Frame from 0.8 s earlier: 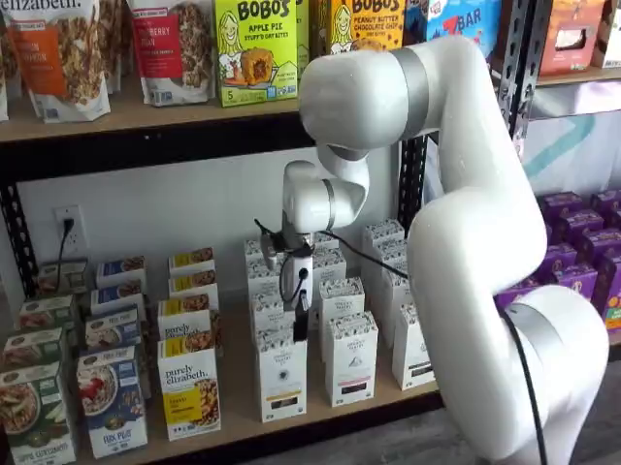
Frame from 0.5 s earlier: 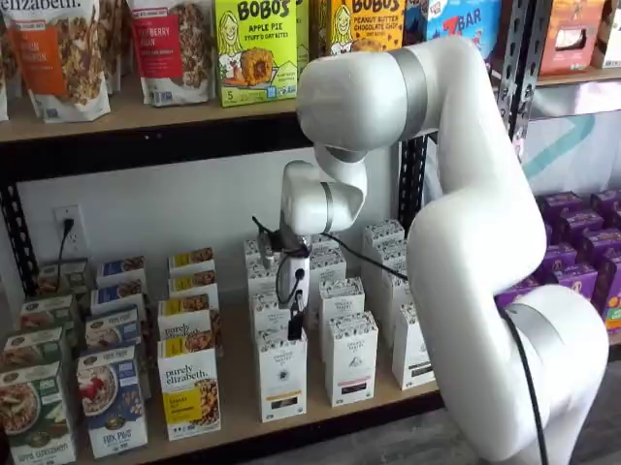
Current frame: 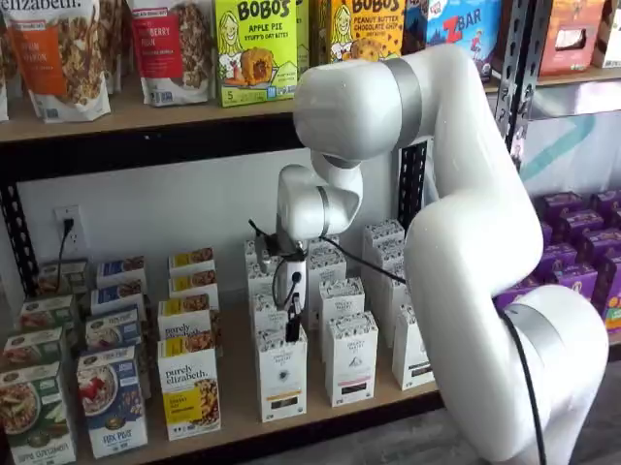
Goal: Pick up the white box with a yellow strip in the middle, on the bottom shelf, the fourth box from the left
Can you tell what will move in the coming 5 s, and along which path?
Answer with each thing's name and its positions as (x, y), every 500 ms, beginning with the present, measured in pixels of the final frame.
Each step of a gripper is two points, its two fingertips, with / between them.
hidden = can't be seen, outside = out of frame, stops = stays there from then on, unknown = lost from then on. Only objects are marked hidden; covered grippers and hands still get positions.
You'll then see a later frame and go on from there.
white box with yellow strip: (281, 374) (281, 374) (281, 374) (281, 374) (281, 374) (281, 374) (281, 374) (282, 374) (284, 374) (288, 376) (293, 379)
gripper: (292, 337)/(283, 310) (292, 341)/(284, 314) (291, 345)/(283, 317) (291, 349)/(283, 321) (290, 356)/(282, 328) (288, 362)/(280, 334) (287, 361)/(280, 339) (285, 364)/(278, 341) (285, 363)/(280, 345) (287, 365)/(282, 347) (294, 368)/(289, 349)

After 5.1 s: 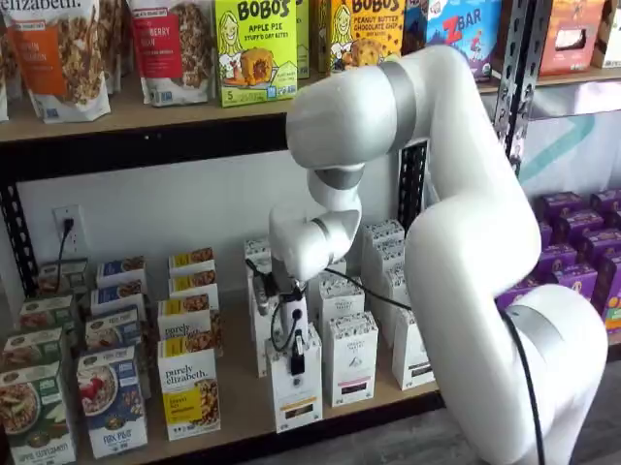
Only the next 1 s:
white box with yellow strip: (294, 380) (300, 375) (306, 371)
gripper: (297, 366)/(291, 348) (308, 361)/(301, 341) (311, 358)/(304, 337)

